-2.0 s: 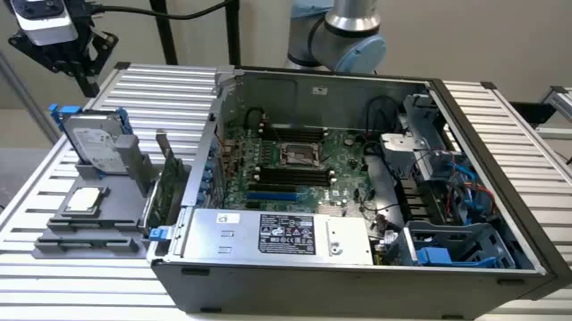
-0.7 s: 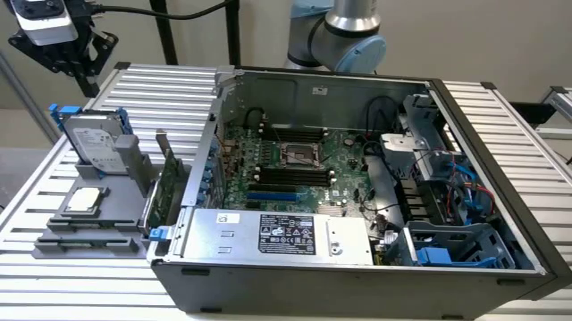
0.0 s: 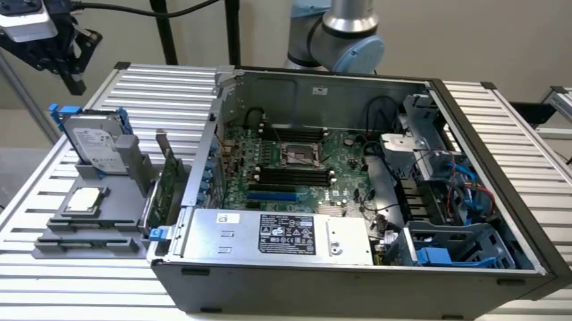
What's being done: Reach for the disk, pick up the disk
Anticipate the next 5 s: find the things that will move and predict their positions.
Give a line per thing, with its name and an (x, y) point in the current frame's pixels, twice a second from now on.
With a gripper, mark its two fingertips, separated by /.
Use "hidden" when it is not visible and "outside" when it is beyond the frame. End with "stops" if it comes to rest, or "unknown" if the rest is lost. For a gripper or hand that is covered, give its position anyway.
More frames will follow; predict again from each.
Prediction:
gripper: (85, 97)/(85, 97) (71, 96)/(71, 96) (69, 96)/(69, 96) stops

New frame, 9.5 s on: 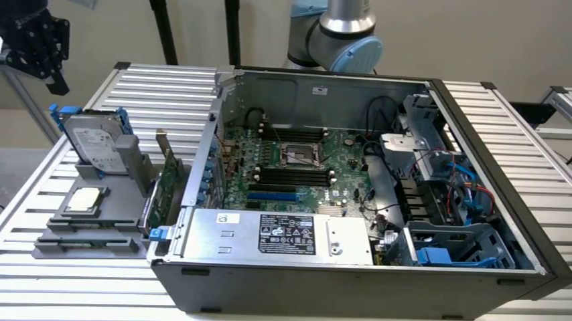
gripper: (66, 97)/(66, 97) (68, 95)/(68, 96) (67, 94)/(67, 94) (63, 95)/(63, 95) (67, 91)/(60, 99) (70, 89)/(59, 105) (73, 91)/(60, 111) (75, 97)/(62, 117) (78, 101)/(65, 121) (81, 105)/(70, 125) (84, 109)/(72, 129)

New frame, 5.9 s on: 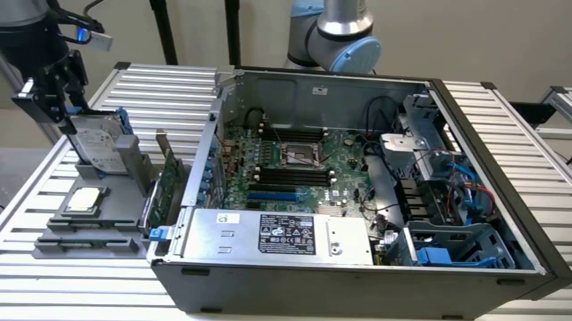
gripper: (88, 116)/(77, 136) (90, 119)/(79, 139) (91, 121)/(81, 140) (92, 120)/(82, 140) (90, 120)/(80, 140) (90, 120)/(80, 140) (89, 124)/(82, 137) (89, 124)/(83, 137) (88, 126)/(84, 135) stops

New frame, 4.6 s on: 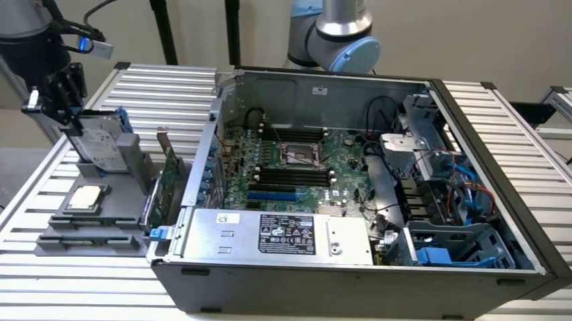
hard disk in blue caddy: (101, 143) (101, 143) (101, 143) (101, 143) (98, 136) (96, 130) (93, 124) (90, 116) (86, 105) (86, 95) (89, 85)
gripper: (87, 128)/(83, 137) (87, 129)/(82, 138) (87, 129)/(82, 138) (87, 129)/(82, 138) (86, 127)/(81, 136) (82, 121)/(77, 130) (77, 111)/(72, 121) (72, 101)/(66, 110) (67, 91)/(61, 100) (64, 81)/(57, 90) (65, 70)/(59, 79)

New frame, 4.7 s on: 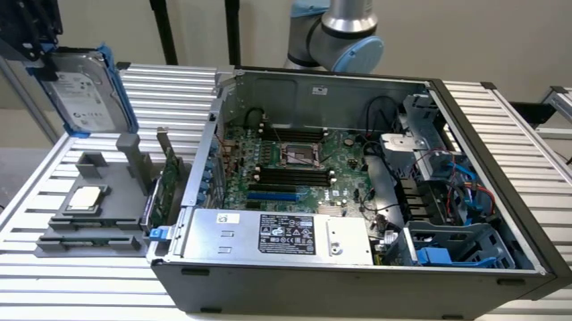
hard disk in blue caddy: (86, 91) (91, 81) (99, 72) (110, 62) (121, 54) (134, 50) (148, 48) (164, 51) (181, 53) (199, 56) (217, 59)
gripper: (63, 76)/(57, 86) (68, 66)/(62, 76) (76, 57)/(69, 67) (88, 46)/(82, 56) (99, 37)/(94, 47) (113, 30)/(107, 40) (128, 30)/(123, 41) (144, 33)/(140, 43) (161, 36)/(158, 46) (179, 38)/(176, 49) (197, 41)/(195, 52)

